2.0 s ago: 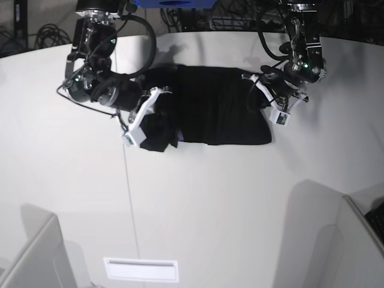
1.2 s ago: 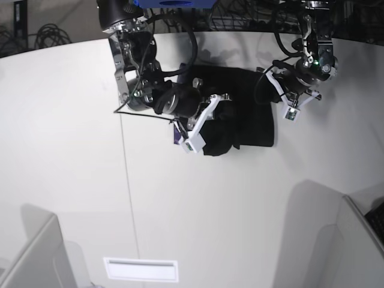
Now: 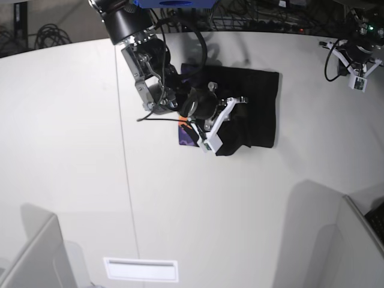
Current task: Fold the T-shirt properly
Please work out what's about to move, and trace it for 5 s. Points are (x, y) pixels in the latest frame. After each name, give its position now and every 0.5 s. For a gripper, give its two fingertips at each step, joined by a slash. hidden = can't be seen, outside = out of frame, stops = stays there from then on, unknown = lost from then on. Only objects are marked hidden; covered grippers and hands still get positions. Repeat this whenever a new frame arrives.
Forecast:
robot's left gripper: (339, 73)/(339, 73) (345, 78)/(345, 78) (359, 61)/(359, 61) (372, 59)/(372, 59) (372, 59)/(372, 59) (370, 52)/(370, 52) (370, 53)/(370, 53) (370, 54)/(370, 54) (375, 56)/(374, 56) stops
robot's right gripper: (242, 119)/(240, 120) (248, 115)/(245, 115) (249, 116)/(244, 116) (270, 113)/(255, 115) (307, 114)/(292, 121) (195, 145)/(195, 145) (208, 114)/(208, 114) (270, 109)/(270, 109) (208, 139)/(207, 139) (237, 118)/(237, 118) (266, 120)/(266, 120)

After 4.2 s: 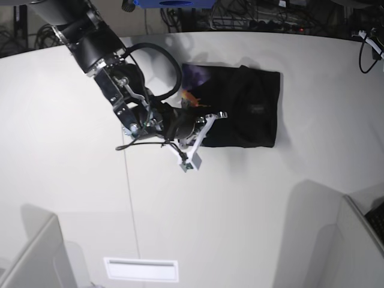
black T-shirt with sun print: (230, 106) (231, 106) (232, 105) (232, 105) (232, 105) (232, 105) (232, 105) (234, 100) (238, 96) (204, 116) (202, 114)
robot's left gripper: (375, 58)/(374, 58) (375, 58)/(374, 58) (375, 61)/(374, 61) (374, 61)/(374, 61) (351, 72)/(351, 72) (323, 97)/(306, 92) (287, 113)/(260, 107) (254, 118)/(250, 116) (237, 124)/(236, 118) (199, 138)/(198, 133) (195, 139)/(194, 134)
robot's right gripper: (211, 132)/(211, 132) (262, 115)/(262, 115) (259, 100)/(259, 100) (267, 86)/(266, 86) (273, 95)/(273, 95) (231, 150)/(231, 150) (199, 136)/(199, 136) (174, 131)/(174, 131) (112, 124)/(112, 124) (96, 111)/(96, 111) (95, 110)/(95, 110)

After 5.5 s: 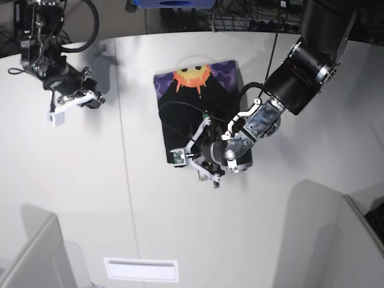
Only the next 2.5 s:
robot's left gripper: (196, 160)/(193, 136) (196, 202)/(188, 176) (299, 153)/(299, 153) (302, 94)/(302, 94) (296, 17)/(296, 17) outside
robot's right gripper: (95, 110)/(95, 110) (95, 110)/(95, 110) (127, 111)/(126, 111) (131, 94)/(131, 94) (105, 33)/(105, 33) outside

